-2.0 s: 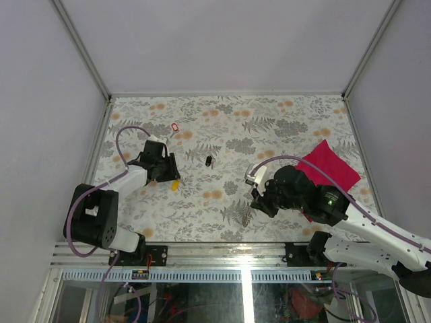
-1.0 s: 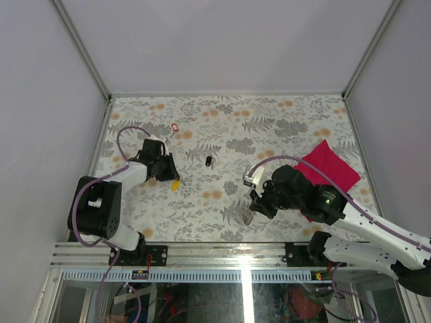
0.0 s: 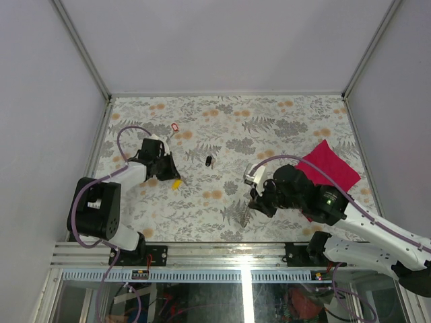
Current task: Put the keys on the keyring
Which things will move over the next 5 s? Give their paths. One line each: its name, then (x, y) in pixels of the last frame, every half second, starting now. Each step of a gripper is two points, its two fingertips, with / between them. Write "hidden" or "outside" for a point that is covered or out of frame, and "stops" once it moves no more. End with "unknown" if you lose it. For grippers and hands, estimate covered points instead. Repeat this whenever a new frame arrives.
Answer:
key with yellow tag: (178, 183) (198, 176) (209, 174) (214, 185) (215, 191) stops
large metal keyring with clips: (246, 214) (248, 198) (245, 198) (235, 202) (228, 208) (220, 201) stops
robot's left gripper: (179, 175)/(179, 175) (198, 169)/(198, 169) (211, 169)/(211, 169) (216, 178)/(216, 178) (216, 188)/(216, 188) stops
robot's right gripper: (249, 205)/(249, 205) (252, 190)/(252, 190) (248, 193)/(248, 193) (237, 198)/(237, 198) (229, 197)/(229, 197) (224, 197)/(224, 197) (222, 195)/(222, 195) (221, 191)/(221, 191) stops

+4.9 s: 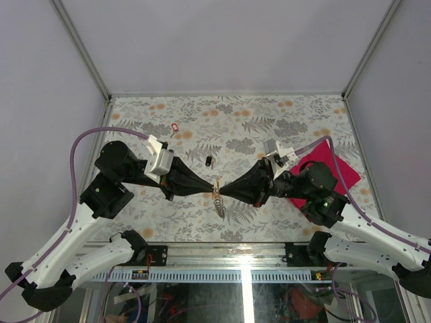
key with yellow tag: (215, 193) (215, 192) (217, 189) (219, 184) (222, 189) (223, 190) (224, 190) (224, 190) stops
large metal keyring with clips: (219, 199) (218, 197) (221, 195) (224, 189) (225, 191) (226, 192) (226, 191) (226, 191) (228, 192) stops
robot's left gripper: (214, 190)/(214, 190) (216, 189)/(216, 189) (217, 187)/(217, 187) (219, 185)/(218, 189) (215, 178)/(214, 187) (219, 174)/(219, 184) (224, 178)/(223, 184) (226, 180)/(226, 184) stops
robot's right gripper: (221, 190)/(221, 190) (222, 186)/(222, 186) (224, 183)/(224, 183) (226, 175)/(226, 175) (229, 179)/(229, 179) (228, 182)/(228, 182) (229, 181)/(229, 181) (228, 181)/(228, 181) (228, 180)/(228, 180) (230, 182)/(231, 181) (242, 186)/(243, 181)

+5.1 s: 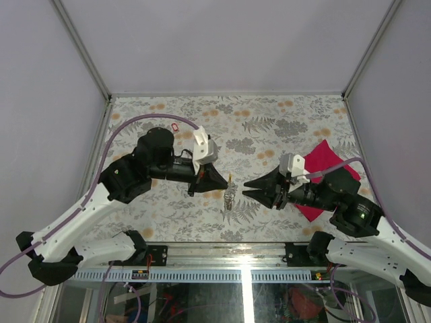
key with yellow tag: (228, 190) (232, 200) (231, 200) (230, 201) (229, 202) (231, 204) (233, 203) (237, 202) (239, 199) (242, 195) (243, 197)
large metal keyring with clips: (230, 193) (234, 207) (233, 208) (232, 207) (232, 209) (234, 211) (235, 209) (239, 205) (240, 202) (244, 200) (246, 201)
robot's left gripper: (228, 186)/(228, 186) (230, 200)/(230, 200) (228, 200)/(228, 200) (230, 200)/(230, 201) (229, 200)/(229, 202) (229, 199)/(230, 204) (233, 201)/(233, 201) (236, 199)/(236, 199) (238, 196)/(238, 196) (239, 193)/(239, 198) (241, 189)/(242, 197)
robot's right gripper: (242, 190)/(243, 184) (236, 196)/(237, 190) (235, 198)/(236, 192) (231, 200)/(231, 197) (231, 200)/(231, 200) (234, 200)/(234, 200) (235, 200)/(235, 200) (239, 196)/(239, 196) (241, 189)/(241, 189) (245, 185)/(245, 185) (247, 189)/(247, 189)

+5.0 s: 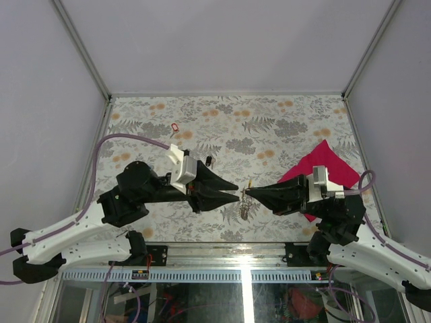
large metal keyring with clips: (246, 201) (245, 203) (243, 205) (244, 205) (244, 204) (244, 204) (243, 204) (239, 206) (236, 209) (233, 212) (236, 213)
robot's left gripper: (240, 189)/(240, 197) (245, 191)/(245, 198) (245, 191)/(245, 197) (244, 193)/(244, 197) (244, 193)/(244, 197) (245, 194)/(245, 197) (245, 197)/(245, 197) (238, 194)/(238, 194) (235, 200)/(235, 200) (229, 205)/(229, 205) (230, 206)/(230, 206)
robot's right gripper: (246, 189)/(246, 189) (245, 193)/(245, 193) (243, 193)/(243, 193) (244, 193)/(244, 193) (244, 193)/(244, 193) (243, 193)/(243, 193) (244, 193)/(244, 191) (256, 190)/(258, 183) (253, 199)/(255, 192) (237, 206)/(237, 198) (233, 206)/(233, 200)

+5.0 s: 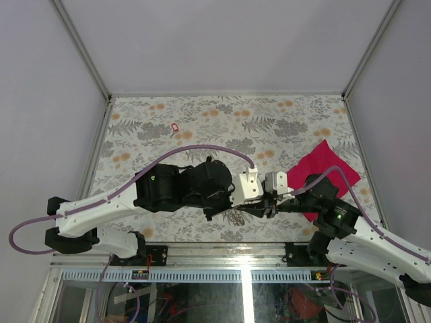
robot's left gripper: (230, 206)/(230, 206) (229, 206)/(229, 207) (229, 205)/(230, 207) (228, 205)/(228, 210) (235, 206)/(235, 211) (236, 211)/(236, 211) (237, 210)/(238, 210) (241, 207)/(241, 208) (232, 202)/(233, 206) (238, 202)/(239, 207) (243, 205)/(244, 211)
robot's right gripper: (233, 206)/(233, 200) (232, 205)/(232, 202) (232, 206)/(232, 206) (237, 208)/(237, 208) (238, 210)/(238, 210) (239, 210)/(239, 210) (240, 207)/(240, 207) (240, 200)/(240, 200) (241, 201)/(241, 201) (240, 206)/(240, 206) (242, 207)/(242, 207)

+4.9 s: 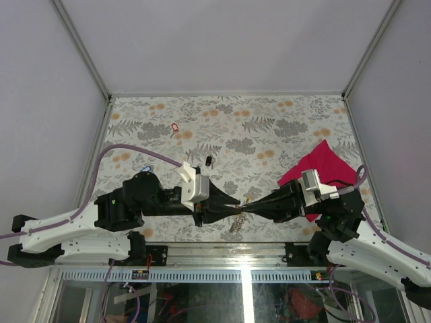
robot's left gripper: (242, 204)/(243, 210) (245, 209)/(245, 211) (243, 211)/(243, 211) (242, 210)/(243, 211) (236, 210)/(236, 210) (235, 210)/(235, 210) (235, 210)/(235, 210) (233, 209)/(233, 211) (229, 208)/(229, 212) (227, 202)/(229, 209) (230, 194)/(236, 210)
robot's right gripper: (242, 207)/(242, 207) (242, 207)/(242, 207) (246, 208)/(246, 203) (252, 205)/(253, 198) (248, 210)/(248, 201) (239, 211)/(239, 203) (237, 209)/(237, 206) (238, 208)/(238, 208) (240, 207)/(240, 207) (242, 205)/(242, 205) (246, 197)/(246, 197)

